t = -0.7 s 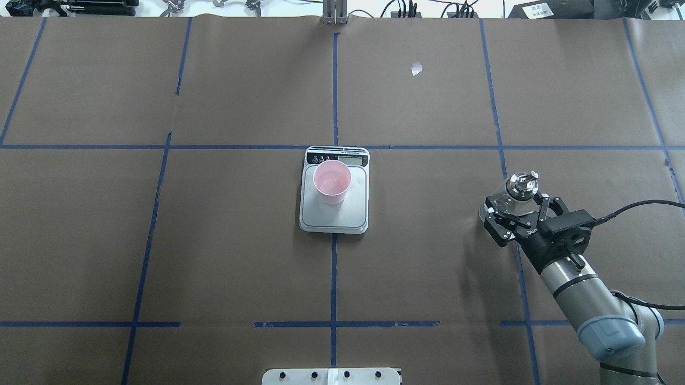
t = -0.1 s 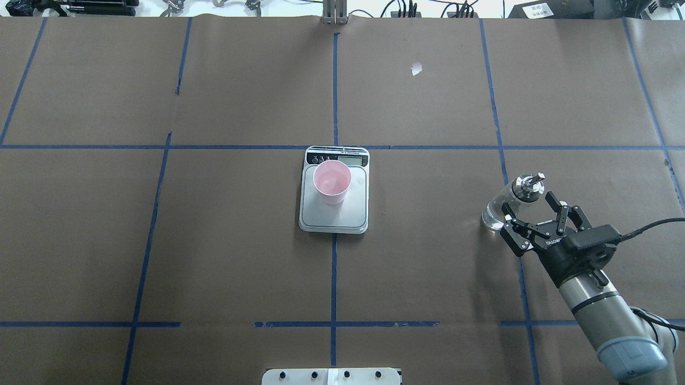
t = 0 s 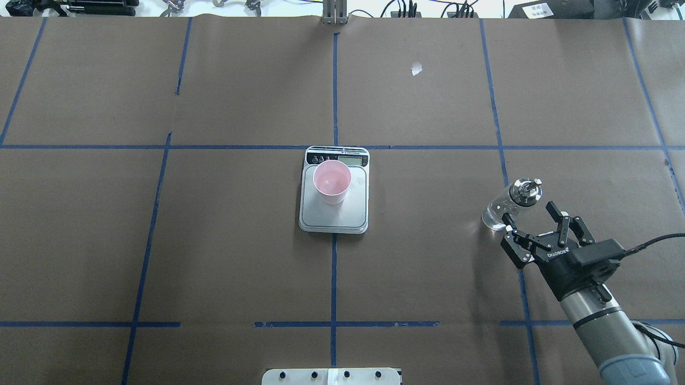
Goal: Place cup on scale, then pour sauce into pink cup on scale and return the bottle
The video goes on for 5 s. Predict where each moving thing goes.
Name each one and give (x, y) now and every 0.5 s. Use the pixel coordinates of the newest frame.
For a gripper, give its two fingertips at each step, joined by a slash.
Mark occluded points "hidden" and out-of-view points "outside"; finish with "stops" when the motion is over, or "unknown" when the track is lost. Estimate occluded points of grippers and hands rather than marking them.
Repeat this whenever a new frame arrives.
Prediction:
robot's right gripper: (505, 215)/(545, 205) (502, 242)/(544, 231) (534, 250)/(573, 237) (552, 229)/(589, 214) (591, 190)/(627, 176) (623, 131)/(655, 119) (646, 87)/(675, 84) (669, 80)/outside outside outside outside

